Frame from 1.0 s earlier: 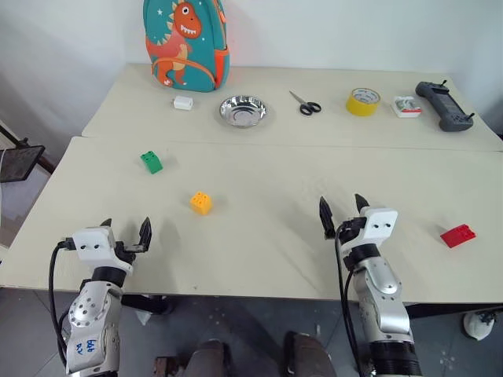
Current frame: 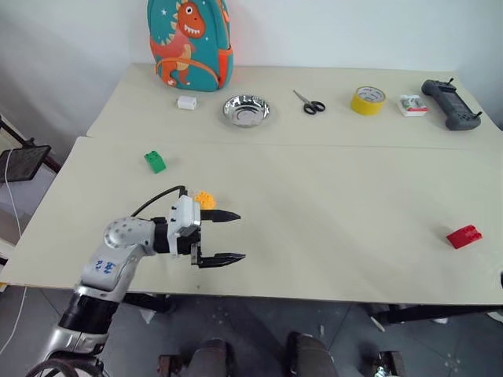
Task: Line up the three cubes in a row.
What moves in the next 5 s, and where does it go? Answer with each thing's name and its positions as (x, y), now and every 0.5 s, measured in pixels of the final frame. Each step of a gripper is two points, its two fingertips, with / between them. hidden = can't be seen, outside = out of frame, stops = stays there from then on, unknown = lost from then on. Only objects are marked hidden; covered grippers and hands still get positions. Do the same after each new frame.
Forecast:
red toy block: (464, 236) (468, 238) (470, 237) (438, 223) (323, 208) (293, 209) (293, 210) (297, 210) stops
left gripper: (241, 217)/(246, 255) (247, 223)/(251, 262) (245, 225)/(250, 264) (240, 221)/(246, 260) (222, 221)/(232, 256) (210, 219)/(223, 252) (126, 212)/(159, 225) (111, 194)/(147, 195) (146, 158)/(179, 154) (148, 157)/(175, 152) (152, 153)/(180, 149)
right gripper: outside (468, 239)/(498, 222) (461, 239)/(485, 225) (430, 228)/(443, 215) (320, 215)/(323, 199) (290, 225)/(287, 197) (304, 216)/(305, 178) (306, 214)/(325, 182) (303, 218)/(321, 183) (302, 221)/(317, 184) (301, 220)/(316, 184)

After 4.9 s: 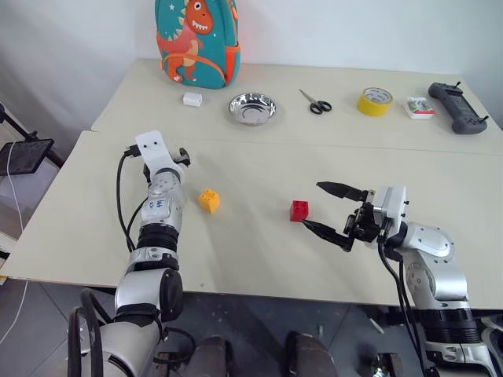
green toy block: hidden (165, 153) (212, 170) (254, 202) (266, 209) stops
yellow toy block: (209, 200) (209, 200) (211, 200) (210, 202) (209, 201) (207, 201) (207, 200) (203, 197) (200, 196) (226, 214) (226, 210)
left gripper: (151, 152)/(182, 148) (158, 154)/(174, 153) (207, 164)/(214, 179) (254, 195)/(254, 210) (266, 197)/(265, 218) (198, 203)/(209, 226) (129, 216)/(154, 237) (165, 203)/(183, 216) (194, 195)/(207, 202) (225, 206)/(226, 223) (226, 202)/(228, 225)
right gripper: (301, 220)/(316, 184) (302, 221)/(317, 186) (324, 232)/(338, 196) (330, 247)/(345, 210) (332, 250)/(346, 213) (314, 247)/(326, 209) (292, 248)/(303, 206) (290, 245)/(301, 204) (288, 243)/(301, 203) (308, 247)/(322, 209) (313, 252)/(328, 214)

